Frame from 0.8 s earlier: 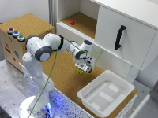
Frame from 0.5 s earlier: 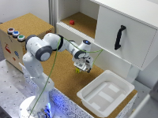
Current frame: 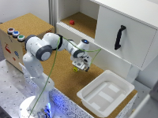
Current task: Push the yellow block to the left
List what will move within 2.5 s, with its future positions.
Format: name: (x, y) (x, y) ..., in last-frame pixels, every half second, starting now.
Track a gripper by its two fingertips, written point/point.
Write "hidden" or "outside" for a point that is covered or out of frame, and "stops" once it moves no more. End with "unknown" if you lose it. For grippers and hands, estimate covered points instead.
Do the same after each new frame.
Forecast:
yellow block: (76, 69) (73, 67) (72, 67) (70, 66) (68, 65) (65, 64)
gripper: (79, 67)/(79, 67) (77, 65)/(77, 65) (75, 64)/(75, 64) (73, 63)/(73, 63) (70, 61)/(70, 61) (67, 59)/(67, 59)

